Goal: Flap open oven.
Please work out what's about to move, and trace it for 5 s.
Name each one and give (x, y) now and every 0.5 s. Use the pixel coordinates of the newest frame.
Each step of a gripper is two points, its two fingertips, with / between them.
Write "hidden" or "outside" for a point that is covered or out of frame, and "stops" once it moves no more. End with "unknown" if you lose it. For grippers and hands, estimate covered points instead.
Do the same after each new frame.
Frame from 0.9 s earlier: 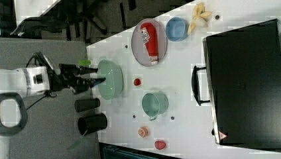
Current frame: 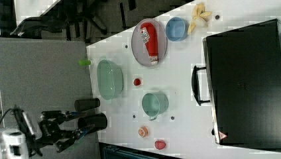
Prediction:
blue oven door with black handle: (210, 85) (210, 85) (210, 85) (210, 85) (210, 85) (210, 85) (210, 85) (207, 84) (203, 84) (200, 84) (199, 83)
black robot gripper: (86, 114)/(94, 127) (115, 114)/(119, 121) (142, 106)/(143, 110) (167, 94)/(167, 96) (184, 87)/(183, 89) (193, 86)/(191, 88) (201, 85)/(200, 86) (201, 83)/(199, 84) (195, 83)/(194, 85) (188, 86)/(188, 88) (189, 89)/(189, 90)

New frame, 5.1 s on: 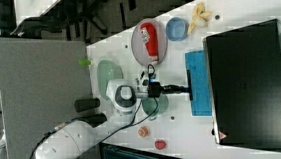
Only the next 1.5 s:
black robot gripper: (190, 89)/(190, 91) (182, 87)/(181, 88) (160, 78)/(160, 80) (136, 69)/(139, 72)

